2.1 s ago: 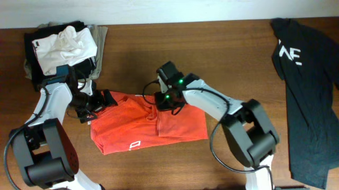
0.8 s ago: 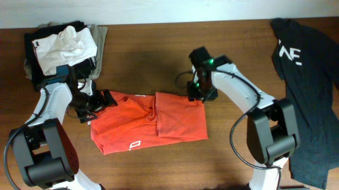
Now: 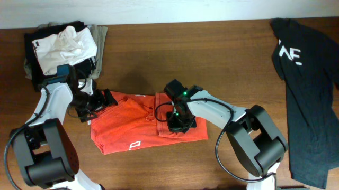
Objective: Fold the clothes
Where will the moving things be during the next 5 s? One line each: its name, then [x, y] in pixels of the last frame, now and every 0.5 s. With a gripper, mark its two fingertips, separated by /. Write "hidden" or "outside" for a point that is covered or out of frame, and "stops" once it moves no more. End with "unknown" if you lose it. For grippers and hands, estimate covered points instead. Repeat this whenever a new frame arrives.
red printed T-shirt: [147, 121] [147, 121] [147, 121] [145, 122] [142, 123] [118, 113] [142, 118] [145, 123] [145, 126] [146, 127] [145, 124]
robot's left gripper: [98, 115]/[117, 103] [82, 121]/[101, 107] [83, 120]/[100, 110] [100, 124]/[116, 113] [103, 124]/[104, 123] [94, 96]/[95, 96] [139, 94]/[139, 94] [146, 113]/[147, 113] [143, 118]/[150, 118] [156, 130]/[164, 130] [164, 122]/[173, 125]
robot's right gripper: [173, 132]/[175, 131] [205, 77]/[229, 84] [236, 70]/[258, 83] stops

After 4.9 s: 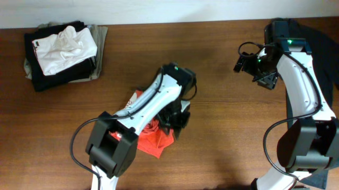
robot's left gripper: [169, 135]/[177, 137] [134, 93]/[155, 94] [153, 103]/[165, 104] [170, 107]/[170, 107] [182, 119]/[194, 121] [165, 107]/[181, 111] [117, 109]/[143, 109] [137, 125]/[144, 125] [160, 143]/[160, 143] [166, 160]/[169, 161] [150, 125]/[154, 125]

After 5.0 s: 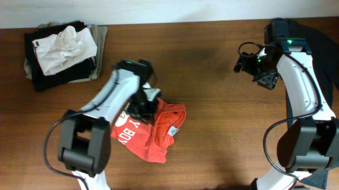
robot's left gripper: [150, 125]/[154, 125] [154, 127]/[157, 128] [169, 135]/[170, 136] [142, 122]/[145, 122] [152, 142]/[154, 141] [167, 154]/[167, 154] [167, 99]/[170, 100] [180, 115]/[182, 116] [165, 93]/[187, 99] [99, 90]/[122, 85] [122, 107]/[138, 104]

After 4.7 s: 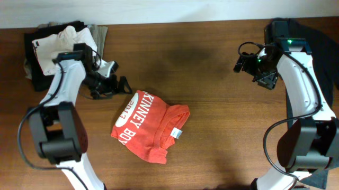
red printed T-shirt: [150, 126] [150, 126] [156, 130] [138, 91] [107, 58] [84, 37] [72, 36] [65, 41] [60, 46] [56, 51] [56, 51]
robot's left gripper: [113, 95]/[132, 91] [129, 108]/[144, 106] [144, 111]/[146, 111] [128, 72]/[128, 72] [96, 42]/[97, 42] [75, 24]/[75, 24] [49, 18]/[49, 18] [25, 32]/[27, 30] [14, 38]/[29, 29] [59, 48]/[66, 43] [49, 15]/[72, 2]
robot's right gripper: [236, 71]/[258, 83] [236, 71]/[258, 83] [236, 71]/[258, 83] [236, 70]/[258, 83] [236, 70]/[258, 83] [236, 70]/[258, 83] [236, 71]/[258, 83] [236, 71]/[258, 83] [236, 70]/[258, 83] [236, 70]/[258, 83] [231, 60]/[251, 74]

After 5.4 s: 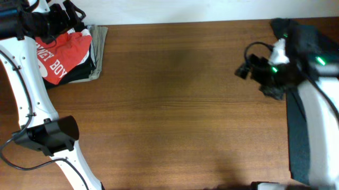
robot's left gripper: [64, 29]/[85, 14] [65, 29]/[85, 15] [65, 29]/[85, 15] [65, 29]/[86, 15] [65, 29]/[86, 15] [60, 30]/[82, 16] [53, 66]/[84, 56] [72, 103]/[103, 100] [82, 121]/[111, 120] stops
robot's right gripper: [236, 73]/[259, 88] [248, 100]/[275, 114] [235, 104]/[260, 106] [231, 117]/[255, 114] [233, 116]/[259, 113] stops

